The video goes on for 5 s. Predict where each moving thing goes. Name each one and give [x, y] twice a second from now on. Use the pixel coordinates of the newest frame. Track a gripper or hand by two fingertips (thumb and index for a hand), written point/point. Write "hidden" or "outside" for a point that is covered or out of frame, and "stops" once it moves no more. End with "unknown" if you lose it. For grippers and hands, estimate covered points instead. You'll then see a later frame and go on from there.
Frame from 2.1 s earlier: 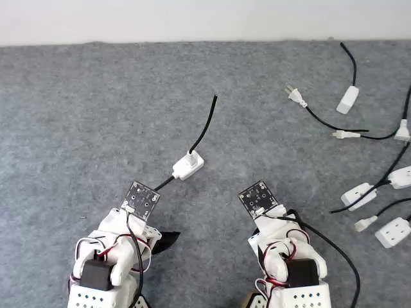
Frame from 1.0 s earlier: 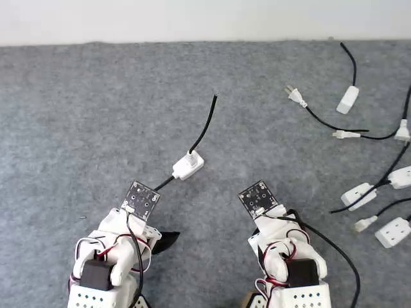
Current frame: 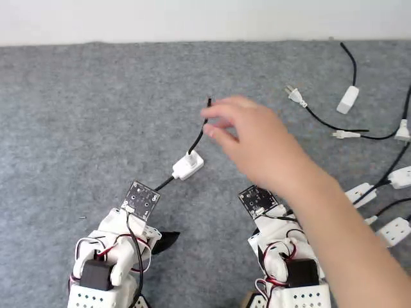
white socket block with black cord: [180, 171] [215, 146] [279, 183] [350, 236] [395, 264] [398, 261] [396, 269] [394, 279] [403, 288] hidden hidden
white plug with black cord: [199, 137] [239, 107] hidden hidden hidden hidden hidden hidden [366, 264] hidden hidden
hand on the right: [205, 128]/[202, 113] [247, 103]/[243, 73] outside outside outside outside outside outside [397, 296]/[392, 271] outside outside

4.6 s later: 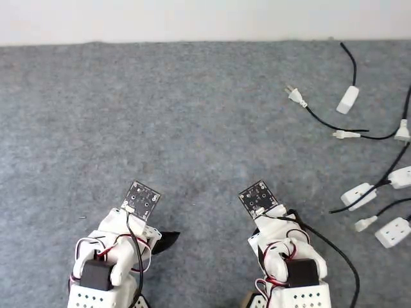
white plug with black cord: [379, 214] [379, 214] [379, 218] [382, 239] [384, 248] [385, 242] [387, 232] hidden hidden hidden hidden
white socket block with black cord: [394, 232] [393, 232] [392, 233] [394, 252] [399, 251] [404, 231] [406, 222] [405, 225] hidden hidden hidden
hand on the right: outside outside [408, 243]/[389, 210] [406, 266]/[394, 235] [405, 269]/[405, 246] [396, 249]/[402, 235] [386, 239]/[389, 223] outside outside outside outside

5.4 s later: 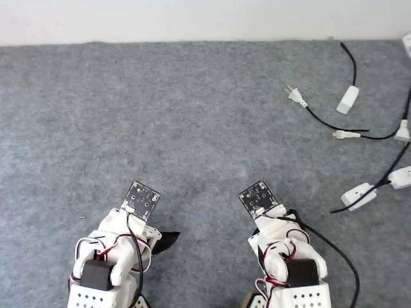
white socket block with black cord: [367, 189] [355, 198] [363, 173] stops
white socket block with black cord: [392, 182] [390, 198] [395, 126] hidden hidden hidden hidden hidden hidden hidden hidden
white plug with black cord: [361, 135] [361, 135] [361, 135] [361, 141] [362, 148] stops
hand on the right: outside [381, 199]/[374, 181] [400, 137]/[401, 116] outside outside outside outside outside outside outside outside

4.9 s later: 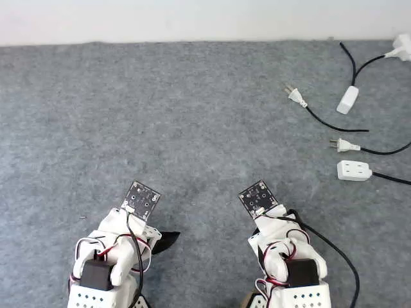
white socket block with black cord: hidden hidden hidden hidden hidden [328, 210] [257, 173] [209, 177] [193, 170] [180, 181] [174, 172]
hand on the right: outside outside outside outside outside [321, 225]/[332, 189] [255, 202]/[257, 172] [204, 201]/[211, 175] [186, 200]/[190, 167] [179, 218]/[186, 193] [181, 212]/[186, 195]

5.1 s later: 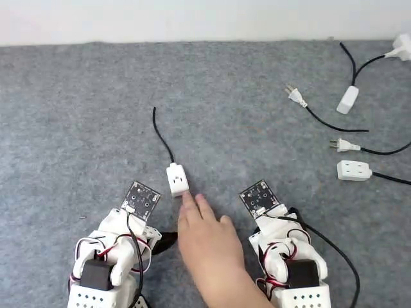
white plug with black cord: hidden hidden hidden hidden [302, 147] [269, 155] [254, 168] [254, 172] stops
hand on the right: [182, 209]/[186, 192] [191, 262]/[207, 243] outside outside [289, 165]/[297, 154] [264, 173]/[254, 163] [260, 181]/[241, 168] [300, 183]/[286, 163] outside outside outside

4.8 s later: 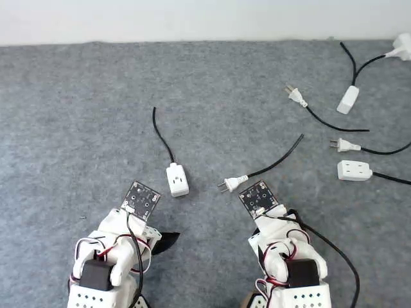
left gripper: [134, 221]/[180, 233] [137, 223]/[183, 235] [149, 225]/[195, 241] [149, 204]/[193, 220] [148, 182]/[191, 198] [148, 160]/[189, 177] [127, 156]/[173, 164] [106, 152]/[156, 151] [85, 148]/[140, 137] stops
right gripper: [256, 232]/[291, 214] [256, 232]/[291, 214] [250, 232]/[284, 210] [254, 218]/[289, 193] [259, 204]/[294, 175] [263, 191]/[299, 158] [255, 190]/[278, 159] [247, 190]/[256, 160] [238, 190]/[235, 160] [238, 187]/[235, 162] [237, 183]/[235, 163]

